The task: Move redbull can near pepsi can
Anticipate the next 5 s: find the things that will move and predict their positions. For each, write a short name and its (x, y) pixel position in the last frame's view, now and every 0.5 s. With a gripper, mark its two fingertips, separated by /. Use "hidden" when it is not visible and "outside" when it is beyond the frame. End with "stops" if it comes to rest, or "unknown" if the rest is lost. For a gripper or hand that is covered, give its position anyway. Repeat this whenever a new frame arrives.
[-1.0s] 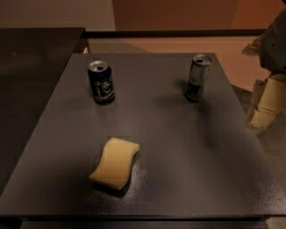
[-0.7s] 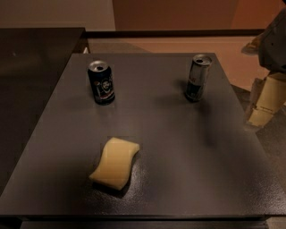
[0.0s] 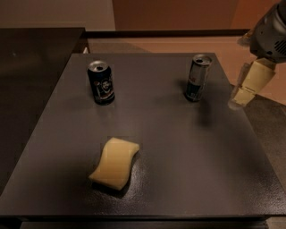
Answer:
silver and blue Red Bull can: (198, 78) (198, 78) (198, 78) (198, 78) (197, 77) (190, 75) (168, 75) (148, 76) (130, 78) (123, 79) (121, 80)
robot gripper: (234, 106)/(240, 42) (221, 95)/(230, 44) (209, 85)/(220, 47) (200, 84)/(211, 51) (196, 80)/(203, 57) (188, 76)/(193, 61) (167, 76)/(171, 61) (147, 77)/(150, 61) (128, 80)/(133, 63) (120, 81)/(126, 64) (119, 86)/(125, 59)

